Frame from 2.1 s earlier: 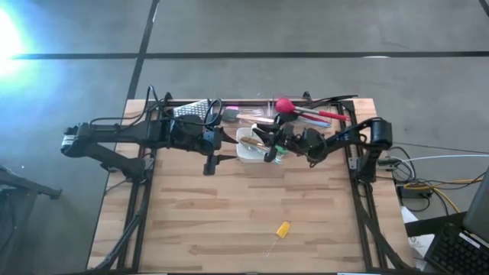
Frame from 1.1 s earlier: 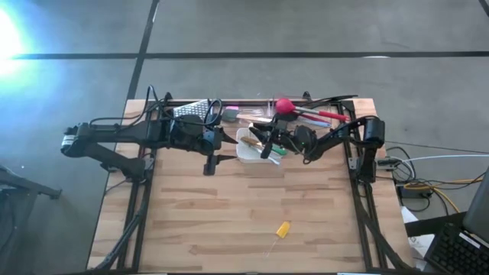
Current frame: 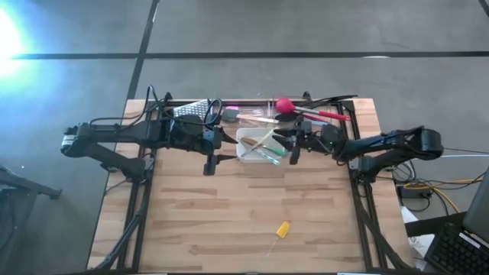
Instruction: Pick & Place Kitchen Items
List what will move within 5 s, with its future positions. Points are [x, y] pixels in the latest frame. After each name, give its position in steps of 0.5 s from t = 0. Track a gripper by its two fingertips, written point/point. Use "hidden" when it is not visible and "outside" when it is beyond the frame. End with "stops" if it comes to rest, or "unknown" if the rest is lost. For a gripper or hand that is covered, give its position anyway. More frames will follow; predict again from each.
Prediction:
yellow spatula with clear handle: [278, 238] [278, 238] [278, 238] [278, 238] [278, 238] hidden hidden hidden [284, 182] [279, 172] [275, 162]
robot's left gripper: [238, 143]/[236, 156] [234, 155]/[232, 168] [234, 154]/[232, 167] [235, 154]/[232, 167] [235, 154]/[232, 167] [235, 154]/[232, 167] [234, 154]/[232, 167] [230, 156]/[228, 169] [249, 150]/[248, 164] [258, 143]/[256, 159] [277, 145]/[274, 159]
robot's right gripper: [272, 136]/[273, 131] [276, 171]/[275, 168] [291, 222]/[290, 218] [283, 238]/[282, 228] [286, 241]/[284, 228] [280, 235]/[278, 223] [275, 233]/[275, 232] [285, 214]/[285, 213] [285, 178]/[285, 177] [275, 163]/[275, 162] [273, 161]/[273, 160]

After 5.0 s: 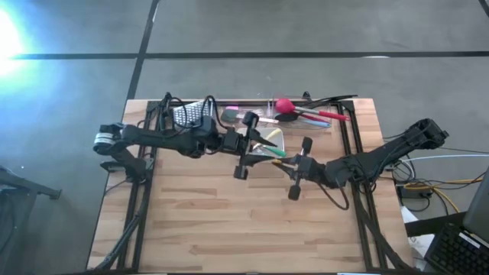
yellow spatula with clear handle: [274, 161] [272, 159] [264, 147] [252, 122] [243, 110] [237, 110] stops
robot's left gripper: [277, 146]/[275, 158] [272, 154]/[272, 155] [267, 149]/[267, 149] [253, 117]/[253, 117] [247, 105]/[247, 105] [240, 109]/[240, 109] [239, 110]/[239, 110] [242, 109]/[241, 111] [242, 98]/[241, 107] [245, 103]/[245, 115] [225, 127]/[225, 140]
robot's right gripper: [273, 161]/[273, 161] [273, 162]/[273, 161] [273, 165]/[275, 157] [289, 163]/[292, 153] [291, 163]/[295, 154] [292, 164]/[295, 156] [292, 164]/[295, 156] [292, 164]/[295, 156] [292, 164]/[295, 156] [296, 160]/[298, 156] [296, 172]/[296, 172]

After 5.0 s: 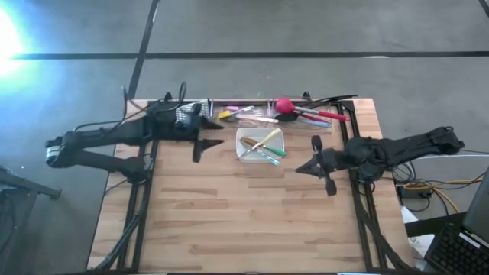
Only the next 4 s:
robot's left gripper: [225, 127]/[225, 140] [203, 131]/[204, 144] [204, 144]/[205, 156] [200, 158]/[200, 169] [196, 154]/[196, 166] stops
robot's right gripper: [296, 172]/[296, 172] [318, 168]/[318, 168] [318, 171]/[318, 171] [311, 171]/[311, 171] [311, 170]/[311, 170] [309, 162]/[309, 162] stops

